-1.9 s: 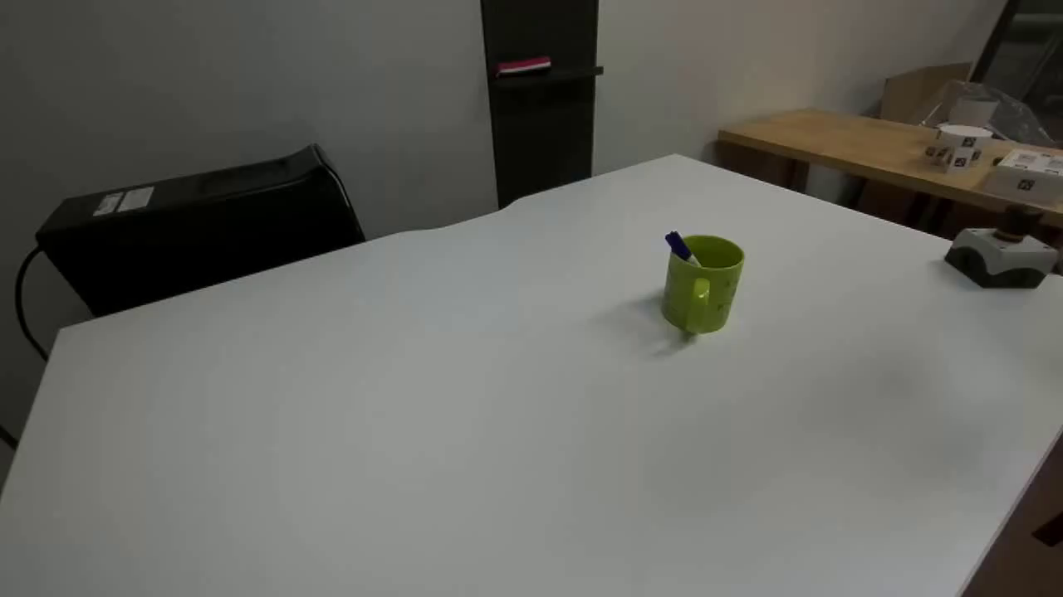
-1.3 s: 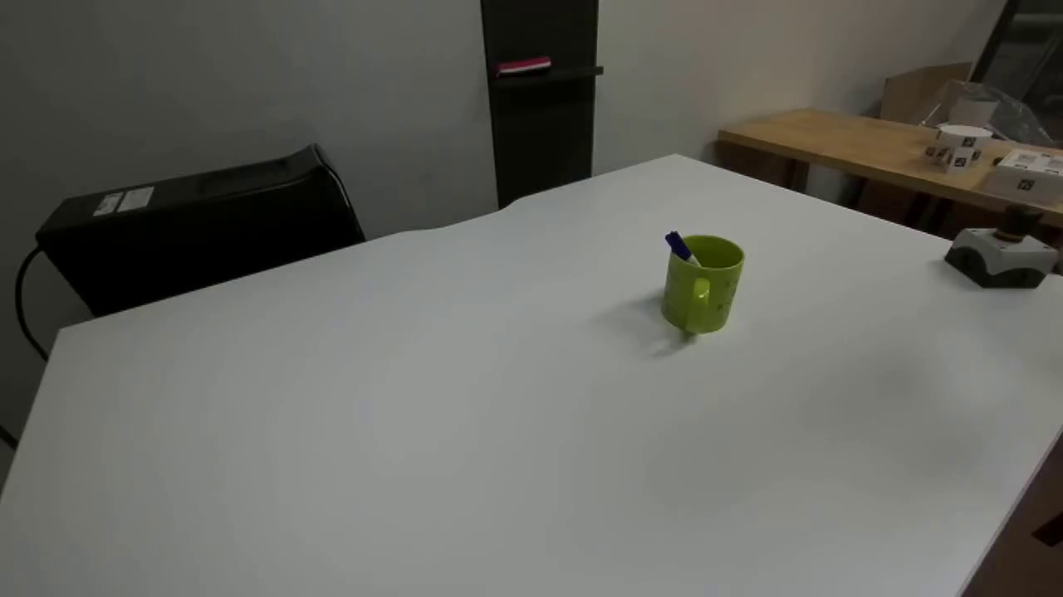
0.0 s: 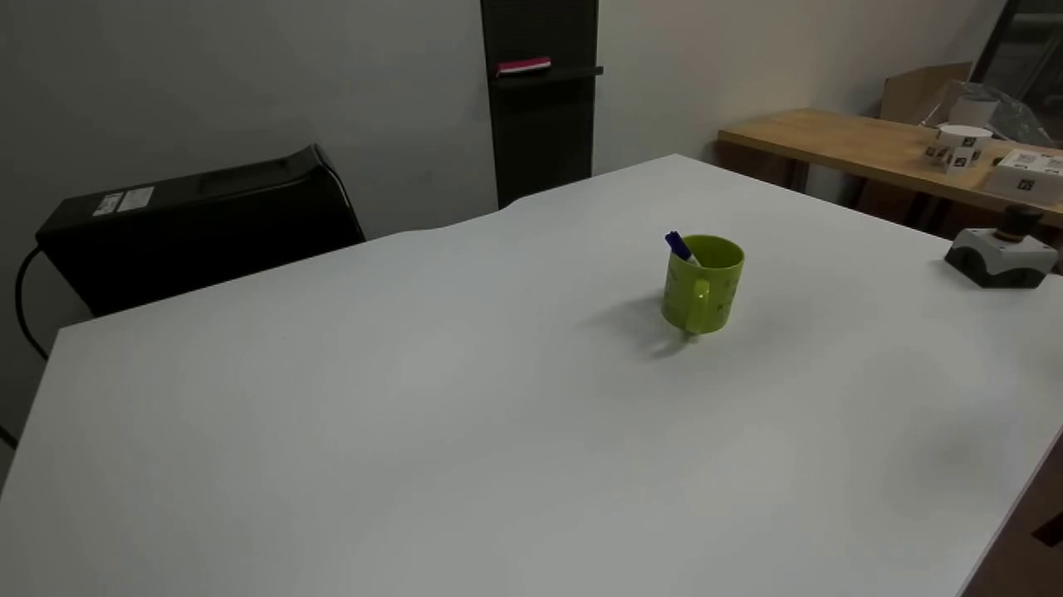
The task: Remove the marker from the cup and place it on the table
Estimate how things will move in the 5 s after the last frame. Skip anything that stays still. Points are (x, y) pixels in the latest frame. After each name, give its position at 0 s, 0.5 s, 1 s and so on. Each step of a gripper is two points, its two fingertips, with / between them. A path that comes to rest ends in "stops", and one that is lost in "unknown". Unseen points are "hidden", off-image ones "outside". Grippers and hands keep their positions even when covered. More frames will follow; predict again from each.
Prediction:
gripper: outside (832, 35)/(787, 35) (813, 122)/(770, 144) (813, 123)/(770, 145) (809, 182)/(769, 209) (773, 230)/(734, 260) (742, 233)/(702, 262) (737, 241)/(697, 271) (735, 235)/(693, 267) (722, 226)/(679, 257) (719, 225)/(676, 256)

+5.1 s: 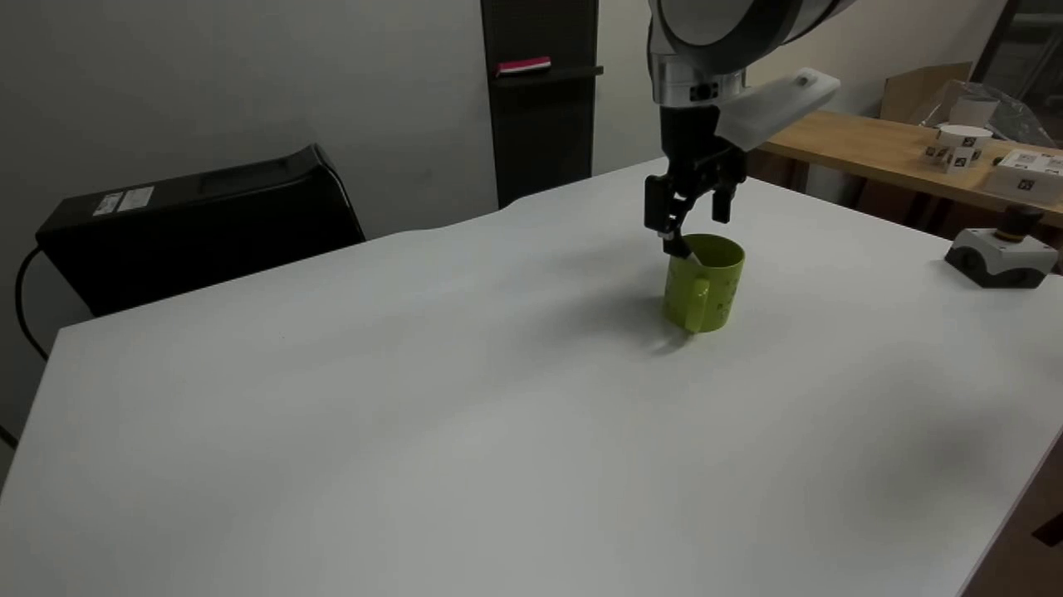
white marker with blue cap: (698, 267) (704, 264) (717, 260) (733, 251) (733, 223) (696, 182) (659, 141) (597, 159) (566, 206) (580, 248) (605, 285)
green mug: (703, 284) (707, 280) (719, 279) (736, 279) (744, 278) stops
gripper: (718, 222)/(674, 253) (705, 223)/(674, 244) (700, 232)/(689, 240) (722, 228)/(711, 237) (722, 187)/(710, 196) (709, 127)/(696, 135) (657, 103)/(643, 109) (586, 125)/(572, 130) (556, 171)/(541, 174) (566, 216)/(551, 220) (588, 257)/(574, 262)

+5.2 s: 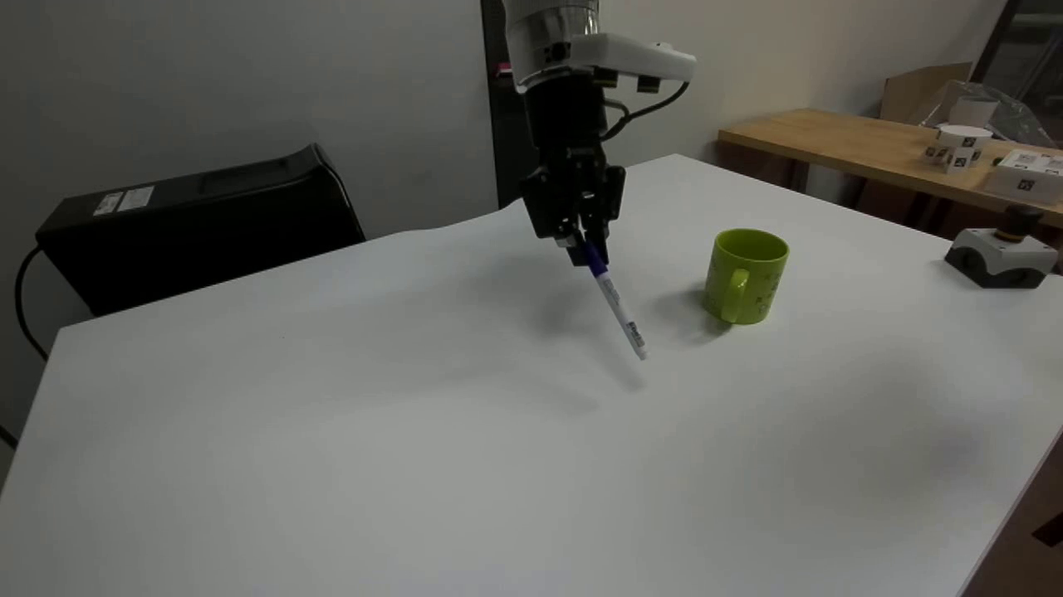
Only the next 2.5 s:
white marker with blue cap: (615, 300) (632, 322) (631, 342) (630, 362) stops
gripper: (598, 268)/(584, 273) (615, 292)/(602, 296) (627, 282)/(594, 294) (627, 224)/(578, 241) (632, 153)/(585, 172) (670, 157)/(624, 181)

